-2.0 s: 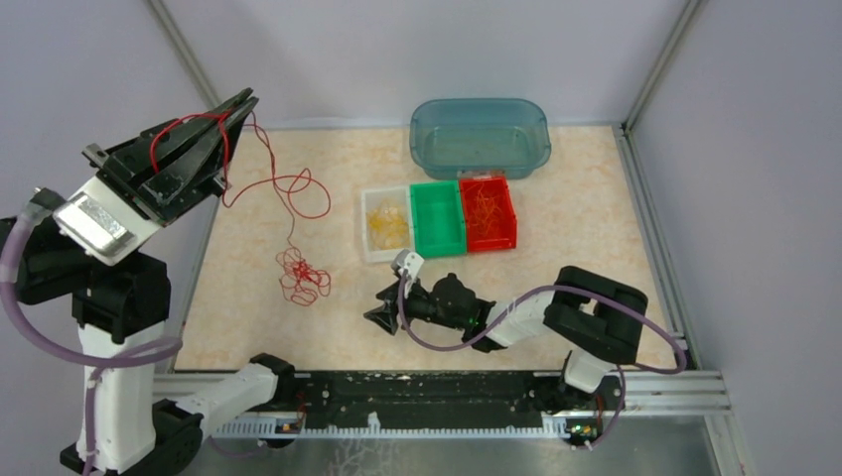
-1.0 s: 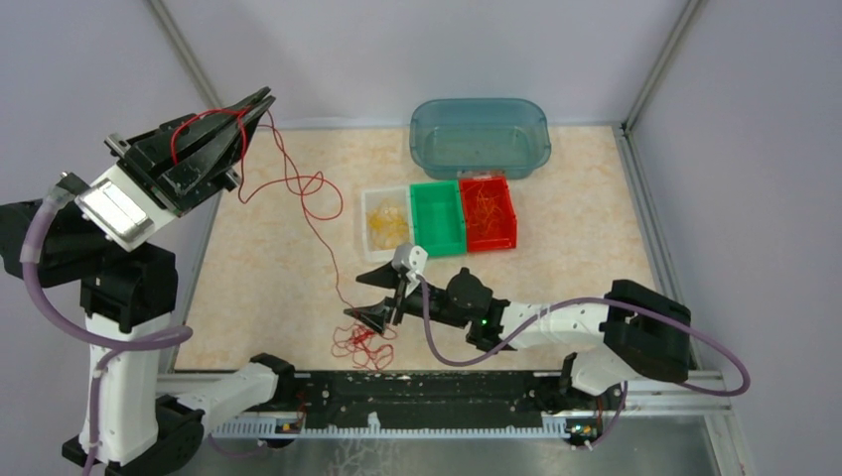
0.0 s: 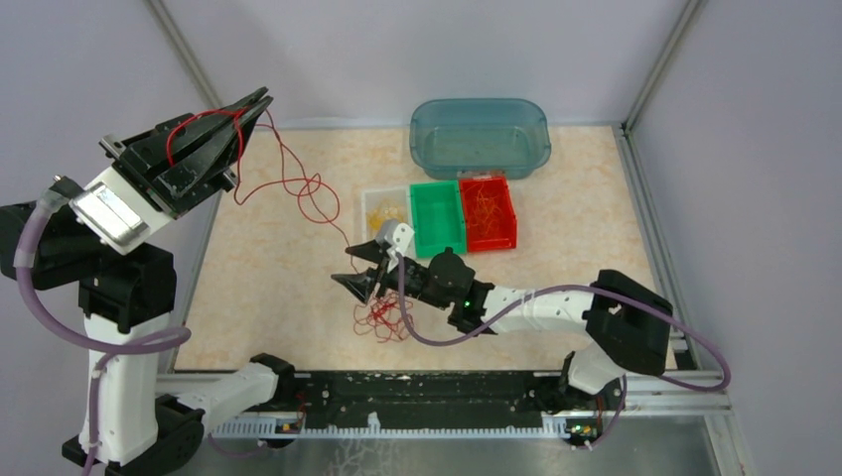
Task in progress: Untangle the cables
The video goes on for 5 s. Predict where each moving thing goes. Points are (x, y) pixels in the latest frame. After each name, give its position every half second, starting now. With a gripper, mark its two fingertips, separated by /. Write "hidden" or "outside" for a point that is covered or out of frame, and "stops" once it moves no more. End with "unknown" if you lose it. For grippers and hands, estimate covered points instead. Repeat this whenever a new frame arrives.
thin red cable: (275, 180) (265, 171) (306, 181) (341, 181) (378, 175) (411, 165) (430, 161) (436, 160) (435, 171) (430, 195) (434, 217)
thin red cable: (383, 317) (416, 340) stops
thin red cable: (383, 320) (414, 343) stops
robot's left gripper: (268, 90)/(268, 90) (257, 77)/(257, 77) (258, 77)/(258, 77) (349, 109)/(349, 109) (383, 102)/(383, 102) (422, 106)/(422, 106) (441, 98)/(441, 98) (446, 101)/(446, 101) (451, 110)/(451, 110) (443, 136)/(443, 136) (451, 170)/(451, 170)
robot's right gripper: (332, 273)/(345, 250) (373, 310)/(377, 303) (373, 299)/(391, 275) (387, 262)/(410, 235) (432, 238)/(463, 225) (465, 232)/(498, 227) (475, 234)/(507, 231) (483, 235)/(514, 233) stops

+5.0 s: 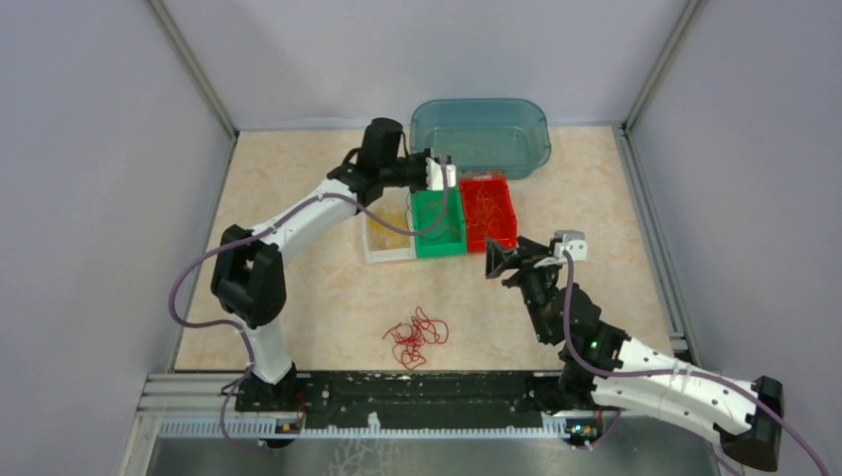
robot's left gripper: (452, 171)/(452, 171) (459, 195)/(459, 195) (457, 173)/(455, 204) (434, 111)/(443, 152) (335, 162)/(356, 198) (345, 228)/(355, 270) (350, 228)/(357, 271) (363, 240)/(365, 282) stops
robot's right gripper: (489, 236)/(518, 235) (494, 238)/(523, 238) (494, 240)/(523, 240) (463, 249)/(494, 241) (406, 325)/(421, 304) (408, 321)/(419, 307) (414, 315)/(422, 308) (394, 271)/(394, 271) (411, 314)/(420, 309) (407, 315)/(422, 308) (416, 305)/(429, 299)

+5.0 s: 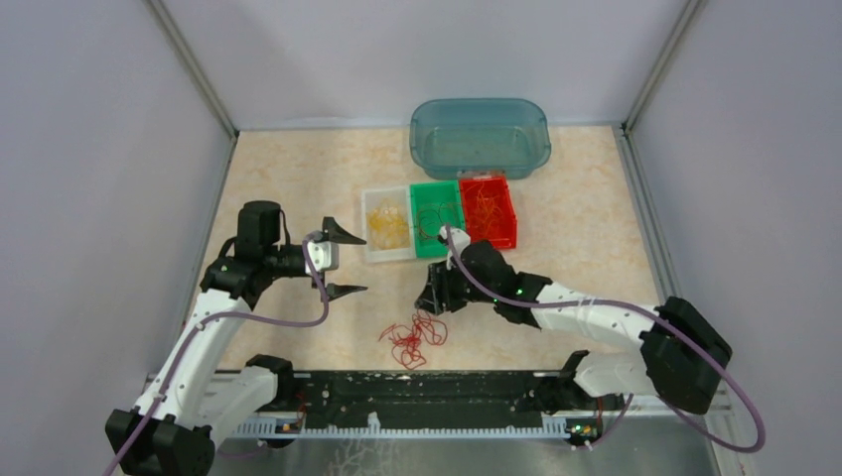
thin red cable: (416, 337) (416, 337) (415, 336) (410, 324) (391, 288) (391, 302) (388, 266) (392, 259) (387, 229) (357, 178) (313, 125)
thin red cable: (409, 343) (409, 343) (409, 343) (406, 337) (391, 299) (389, 314) (386, 294) (397, 296) (398, 291) (393, 285) (361, 281)
robot's left gripper: (367, 244)/(368, 286) (367, 244)/(368, 286) (367, 244)/(368, 286) (369, 245)/(369, 288) (378, 248)/(377, 283) (384, 265)/(384, 268) (379, 233)/(379, 233) (378, 226)/(378, 226) (371, 197)/(371, 197) (343, 134)/(343, 134) (249, 14)/(249, 14)
robot's right gripper: (416, 303)/(429, 297) (422, 309)/(436, 305) (416, 312)/(422, 310) (406, 295)/(406, 294) (385, 266)/(385, 266) (379, 267)/(379, 266) (403, 286)/(419, 260) (372, 286)/(386, 257) (381, 290)/(388, 280) (399, 301)/(400, 299) (409, 307)/(410, 305)

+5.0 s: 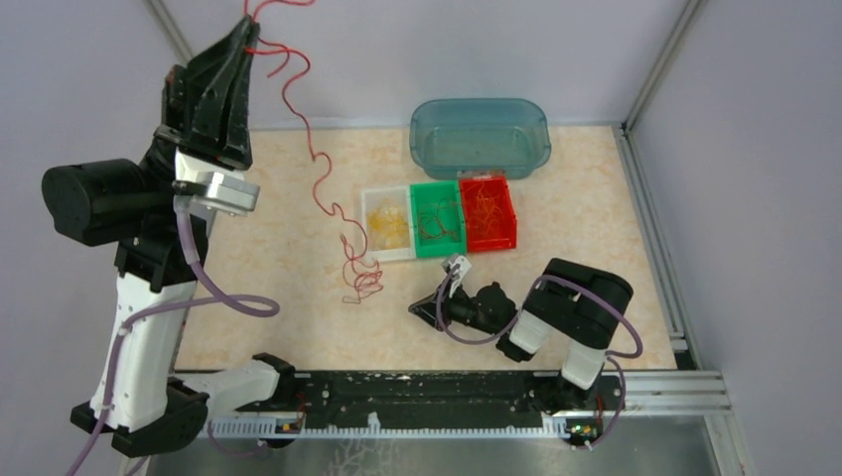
thin red cable: (313, 125) (314, 122) (375, 177) (416, 178) (441, 171) (433, 141) (437, 158) (439, 176) (441, 194) (440, 211) (439, 220)
thin red cable: (362, 279) (347, 322) stops
robot's left gripper: (254, 20)/(254, 20) (262, 22)/(262, 22) (362, 103)/(362, 103) (423, 132)/(423, 132) (435, 121)/(435, 121) (420, 76)/(420, 76) (426, 95)/(426, 95) (436, 111)/(436, 111) (440, 149)/(440, 149) (441, 193)/(441, 193) (439, 179)/(439, 212)
robot's right gripper: (408, 306)/(409, 305) (388, 284)/(402, 261) (389, 264)/(410, 233) (443, 262)/(472, 246) (472, 259)/(503, 251) (473, 260)/(504, 253) (476, 260)/(506, 254) stops

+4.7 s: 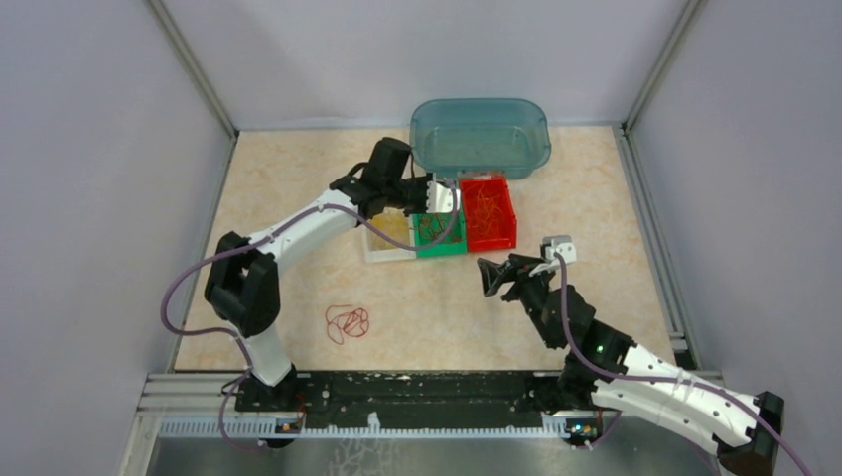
thin red cable: (347, 322) (347, 322) (347, 322) (346, 323) (344, 321) (373, 213) (425, 216) (438, 219) stops
robot's left gripper: (442, 199)/(442, 201) (441, 145)/(445, 185) (334, 128)/(357, 162) (276, 142)/(309, 161) (277, 157)/(309, 173) (276, 160)/(308, 175) (275, 161)/(307, 175) (273, 163)/(306, 178) (276, 178)/(308, 191) (288, 196)/(318, 207) (305, 232)/(333, 242)
robot's right gripper: (480, 258)/(510, 253) (471, 259)/(503, 251) (381, 306)/(395, 275) (347, 335)/(350, 307) (347, 317)/(347, 317) (380, 210)/(381, 210) (444, 204)/(445, 204) (443, 214)/(444, 213) (428, 209)/(443, 202) (464, 181)/(506, 173) (567, 217)/(606, 234)

